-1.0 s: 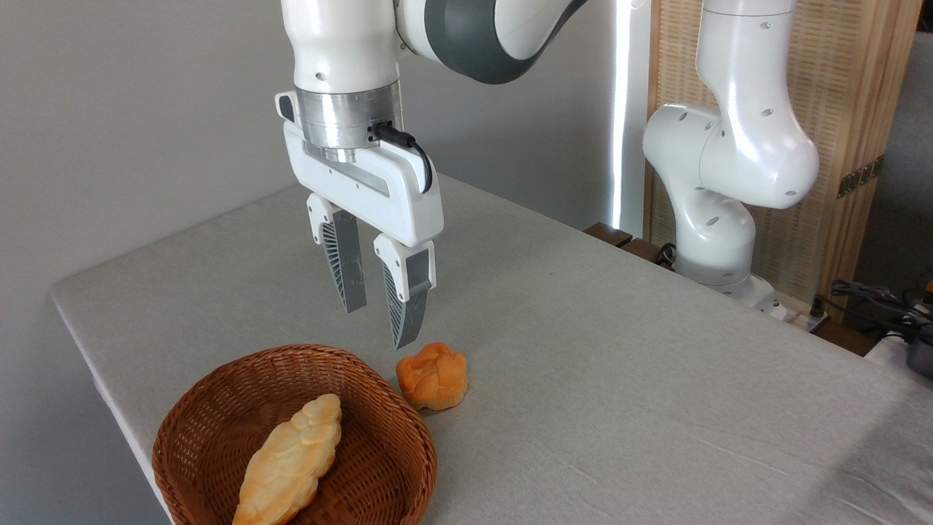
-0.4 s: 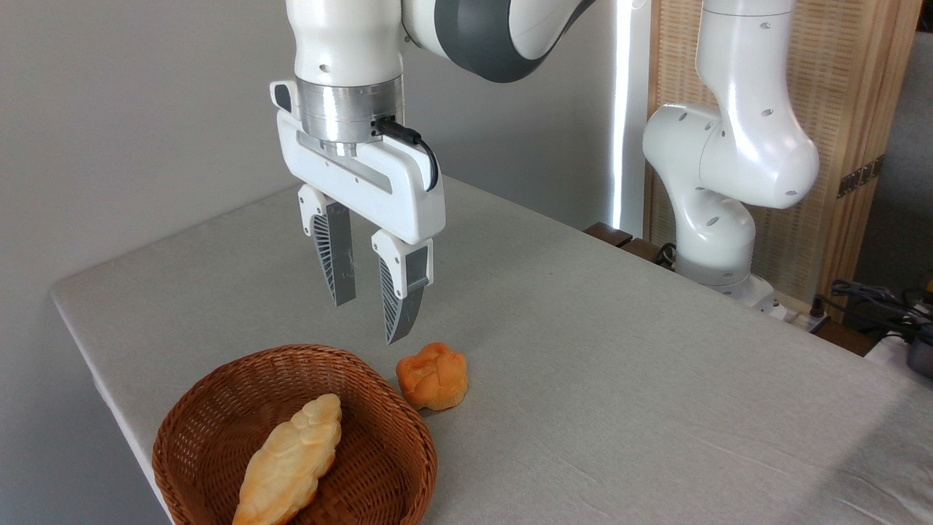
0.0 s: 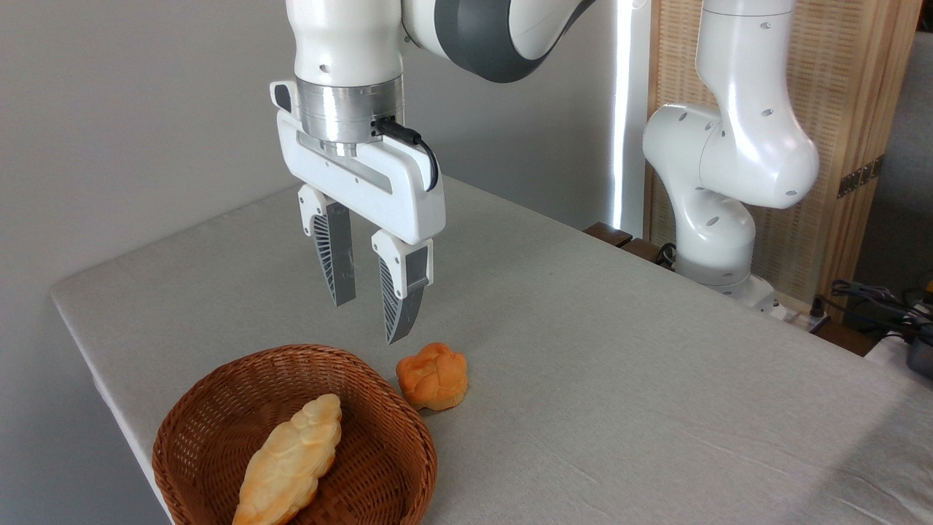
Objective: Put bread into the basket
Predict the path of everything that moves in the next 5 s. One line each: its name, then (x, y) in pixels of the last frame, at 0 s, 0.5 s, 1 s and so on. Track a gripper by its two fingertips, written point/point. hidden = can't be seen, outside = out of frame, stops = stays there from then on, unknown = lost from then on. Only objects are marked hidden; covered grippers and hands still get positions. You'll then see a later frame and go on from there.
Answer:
robot gripper: (344, 303)/(395, 341) (344, 303)/(395, 342) (344, 303)/(395, 342) (343, 303)/(394, 341) (343, 303)/(394, 341) (344, 303)/(395, 341) (359, 309)/(409, 347) (389, 324)/(435, 363) (410, 338)/(453, 377) (416, 352)/(456, 389) (415, 360)/(451, 397)

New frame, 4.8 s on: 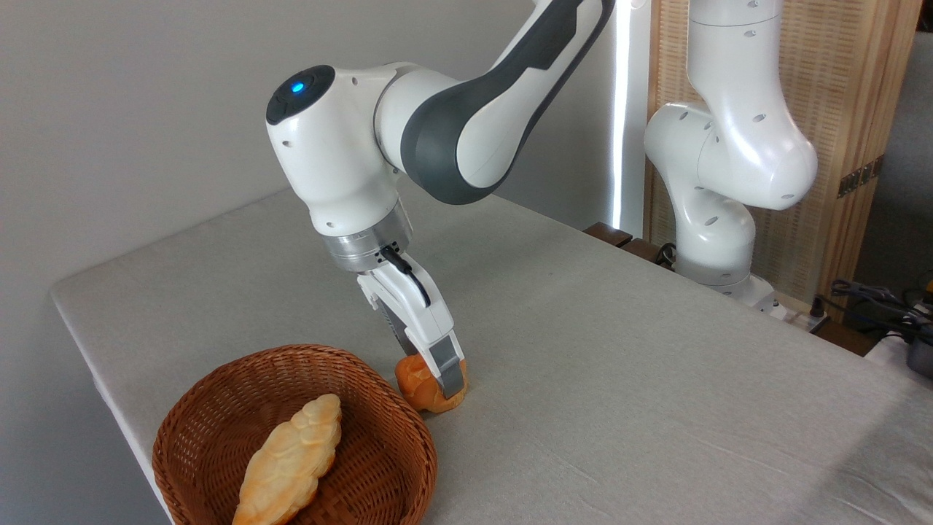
round orange bread roll: (432, 379) (429, 379) (427, 379) (428, 368) (421, 337) (383, 345) (330, 385) (286, 420) (280, 423) stops
robot gripper: (417, 359)/(453, 395) (412, 361)/(449, 398) (411, 366)/(442, 398) (415, 359)/(437, 378) (406, 326)/(429, 345) (368, 333)/(393, 356) (315, 372)/(341, 400) (273, 407)/(299, 437) (268, 401)/(297, 442) (262, 393)/(294, 441) (264, 363)/(300, 409)

